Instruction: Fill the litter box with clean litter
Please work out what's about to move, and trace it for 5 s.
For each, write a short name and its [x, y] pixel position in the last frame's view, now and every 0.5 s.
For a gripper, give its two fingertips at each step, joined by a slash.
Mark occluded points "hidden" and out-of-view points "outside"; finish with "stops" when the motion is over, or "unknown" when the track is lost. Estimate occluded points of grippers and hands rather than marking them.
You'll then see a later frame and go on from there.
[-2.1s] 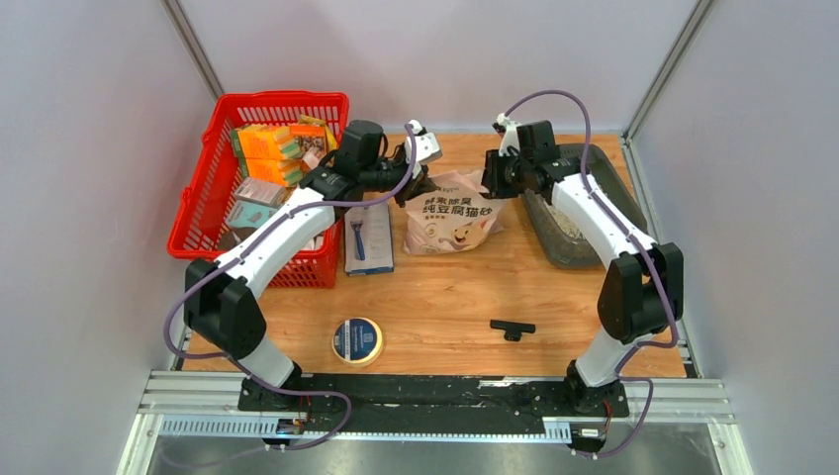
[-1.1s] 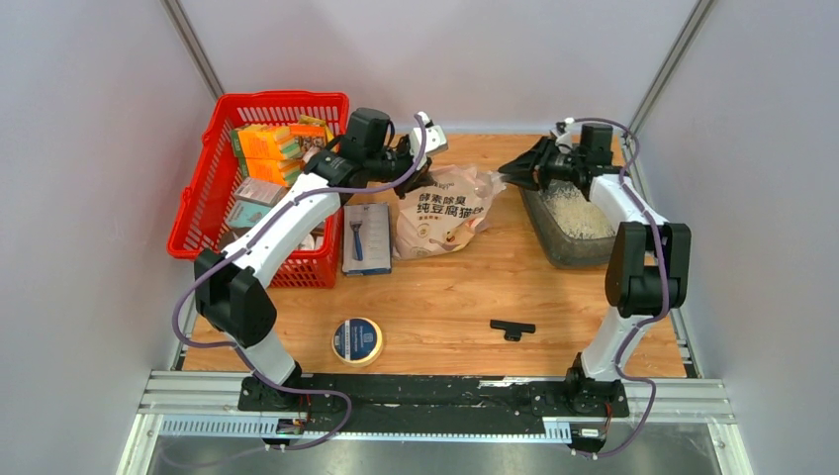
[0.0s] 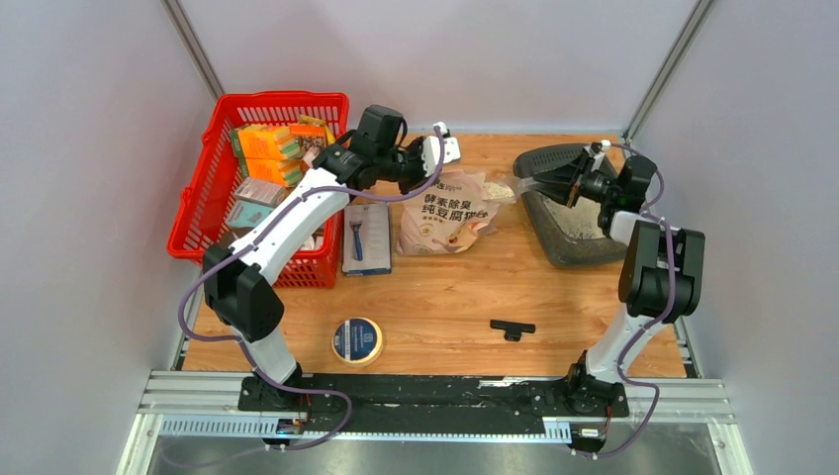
clear plastic scoop: [509, 189] [510, 185] [524, 182] [538, 178] [557, 170] [569, 170] [571, 171] [577, 174] [585, 189] [595, 190] [569, 175]
robot's right gripper: [535, 176]/[533, 181] [539, 172]/[537, 177] [546, 174]/[544, 179] [565, 168]/[562, 174] [595, 164]/[592, 169] [606, 166]/[602, 171] [605, 167]/[603, 172] [610, 166]/[608, 172] [615, 183]/[616, 189] [614, 181]/[619, 186] [600, 176]/[605, 180]

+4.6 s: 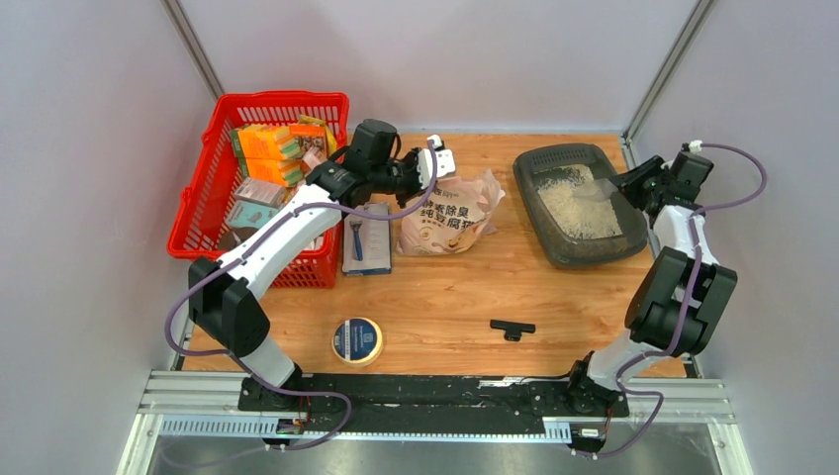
clear plastic scoop: [598, 189] [559, 169] [531, 169] [511, 181] [492, 200] hidden hidden hidden hidden [483, 189] [494, 188]
robot's right gripper: [612, 179]/[616, 184] [592, 165]/[598, 168] [526, 148]/[530, 144] [517, 170]/[521, 165] [486, 189]/[492, 186] [476, 197]/[483, 196] [468, 199]/[474, 197] [472, 194]/[477, 195] [478, 188]/[481, 191] [500, 181]/[501, 186] [515, 174]/[514, 180]

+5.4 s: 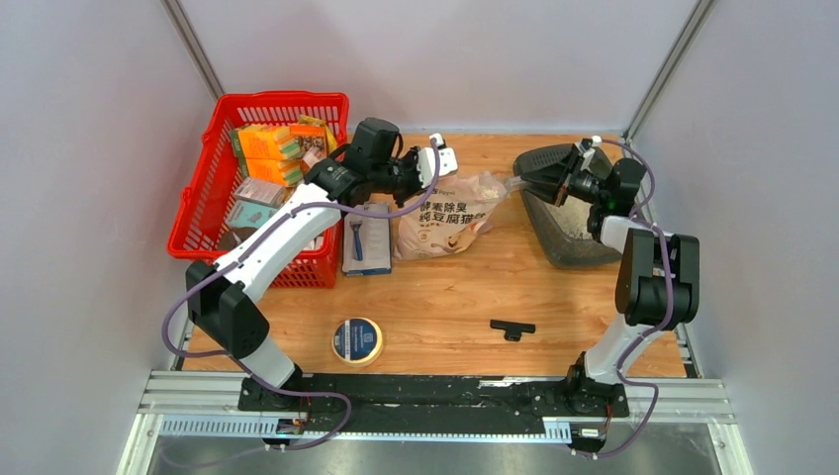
clear plastic scoop: [499, 189] [509, 184] [532, 183] [569, 187] [606, 191] [605, 191] [594, 189] [577, 195] [568, 193] [530, 166] [501, 176]
robot's right gripper: [523, 175]/[521, 180] [538, 171]/[535, 176] [566, 168]/[563, 172] [614, 175]/[611, 179] [635, 193]/[634, 198] [628, 206]/[628, 212] [614, 180]/[616, 186] [594, 193]/[596, 199] [607, 178]/[613, 182] [534, 155]/[539, 153] [516, 163]/[520, 159]

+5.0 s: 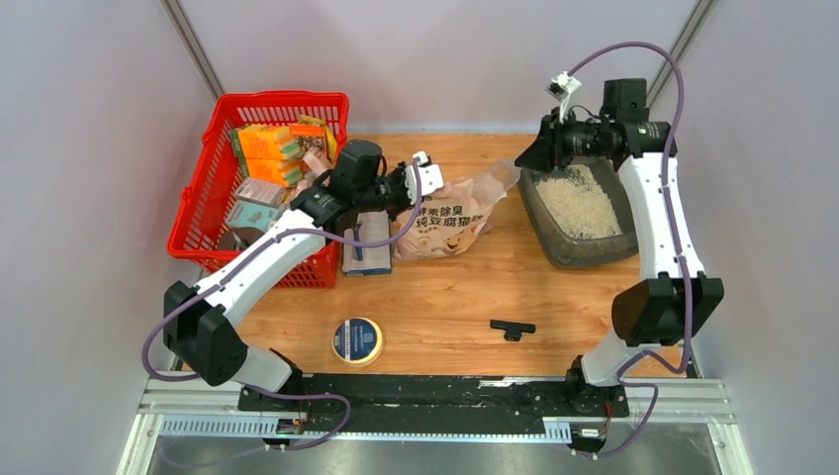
clear plastic scoop: [499, 177] [476, 202] hidden hidden hidden [485, 194] [495, 192] [505, 190] [528, 185] [565, 183] [593, 191]
robot's right gripper: [515, 162]/[519, 159] [478, 196]/[483, 192] [468, 200]/[474, 197] [464, 197]/[469, 197] [466, 189]/[468, 192] [506, 180]/[506, 185] [520, 171]/[519, 177] [537, 174]/[536, 180] [556, 171]/[554, 177] [607, 178]/[604, 184] [625, 188]/[625, 193]

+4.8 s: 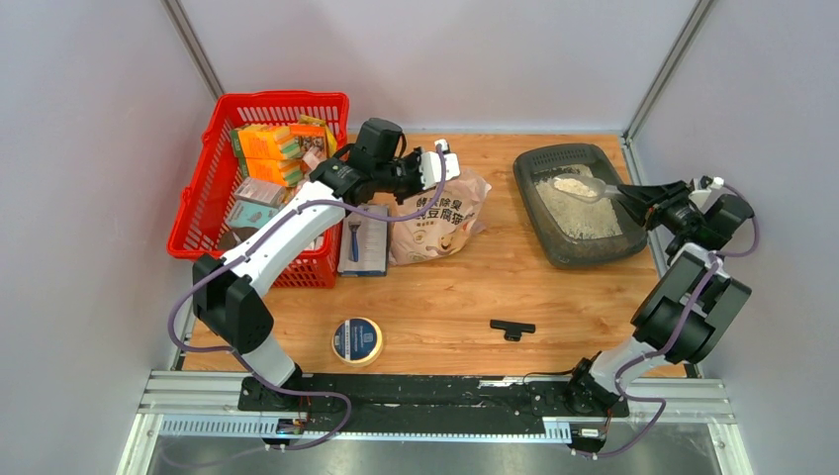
clear plastic scoop: [586, 188] [606, 199] [599, 188] [593, 196] [570, 208] [542, 220] [514, 232] [508, 226] stops
robot's right gripper: [621, 185]/[619, 191] [630, 196]/[631, 203] [624, 175]/[627, 181] [610, 189]/[612, 195] [585, 176]/[591, 178] [529, 211]/[534, 210] [513, 210]/[522, 206] [510, 211]/[530, 204] [492, 201]/[508, 186] [470, 220]/[482, 201] [459, 220]/[469, 200]

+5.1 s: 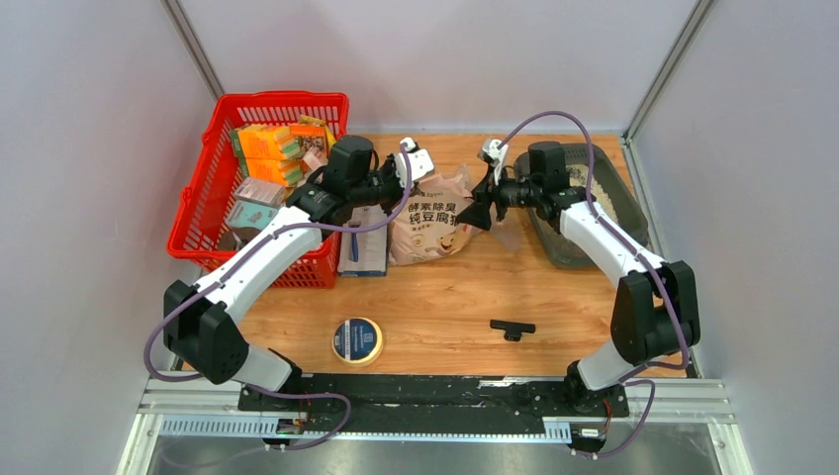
pink litter bag: [434, 218] [435, 218] [437, 218] [438, 219] [443, 223] [449, 225] [450, 226] [449, 226] [449, 226] [447, 221] [447, 210]
robot's left gripper: [419, 190]/[419, 190] [418, 190]/[418, 190] [419, 191]/[419, 191] [421, 192]/[421, 192] [435, 198]/[435, 198] [435, 198]/[435, 198] [433, 198]/[433, 198] [433, 198]/[433, 198] [432, 197]/[432, 197] [431, 194]/[431, 194] [440, 148]/[440, 148]
robot's right gripper: [456, 218]/[465, 200] [464, 208]/[477, 189] [468, 170]/[490, 162] [482, 195]/[484, 194] [495, 209]/[495, 209] [512, 227]/[529, 209] [487, 240]/[498, 216] [477, 227]/[486, 208] [475, 224]/[481, 213] [476, 219]/[476, 219] [476, 214]/[476, 214]

